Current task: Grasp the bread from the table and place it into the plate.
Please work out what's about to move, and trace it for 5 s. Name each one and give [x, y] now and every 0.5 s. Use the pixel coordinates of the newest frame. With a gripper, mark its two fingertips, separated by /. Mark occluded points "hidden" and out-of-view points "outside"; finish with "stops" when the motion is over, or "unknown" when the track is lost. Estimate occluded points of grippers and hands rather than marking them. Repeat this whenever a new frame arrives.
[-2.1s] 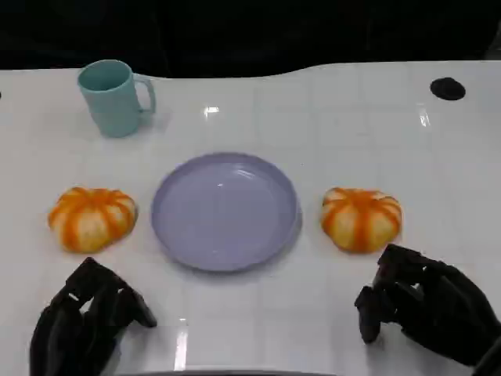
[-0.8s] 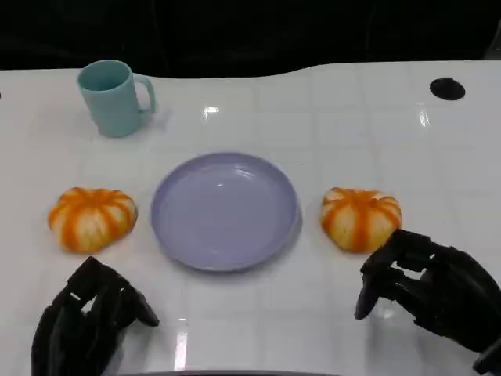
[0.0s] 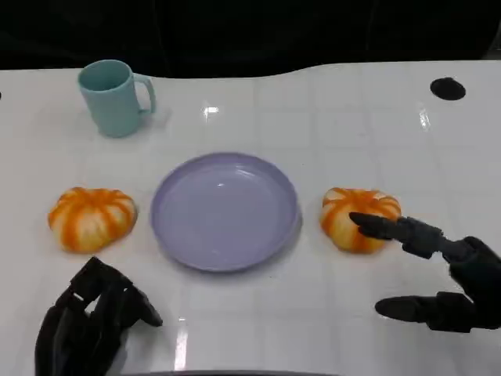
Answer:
orange striped bread roll: [361, 219] [361, 219] [361, 219] [361, 219] [361, 219] [361, 219] [358, 217] [352, 213] [347, 207] [344, 190] [284, 167]
right gripper: [377, 307]/[351, 215] [375, 298]/[340, 204] [360, 280]/[318, 193] [368, 270]/[327, 191] [372, 265]/[331, 191] [371, 263]/[333, 194] [355, 259]/[322, 190] [345, 253]/[315, 193] [336, 244]/[311, 201] [328, 224]/[313, 180] [274, 207]/[253, 162]

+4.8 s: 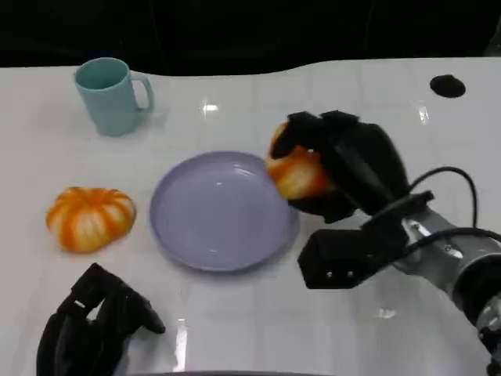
orange striped bread roll: [302, 161] [257, 175] [221, 182] [197, 208] [190, 225] [201, 227] stops
left gripper: [162, 331]/[124, 309] [162, 333]/[124, 310] [164, 334]/[126, 310] [166, 336]/[128, 312] [167, 337]/[129, 313] [168, 336]/[130, 312] [171, 332]/[132, 309] [173, 330]/[134, 307] [171, 329]/[133, 307] [170, 329]/[132, 306] [167, 329]/[129, 306]
right gripper: [289, 201]/[273, 155] [250, 215]/[224, 173] [217, 220]/[187, 179] [206, 226]/[173, 171] [200, 227]/[165, 161] [224, 221]/[188, 155] [279, 221]/[244, 160] [329, 230]/[298, 174] [351, 279]/[344, 223] [373, 328]/[391, 273] [373, 336]/[391, 280]

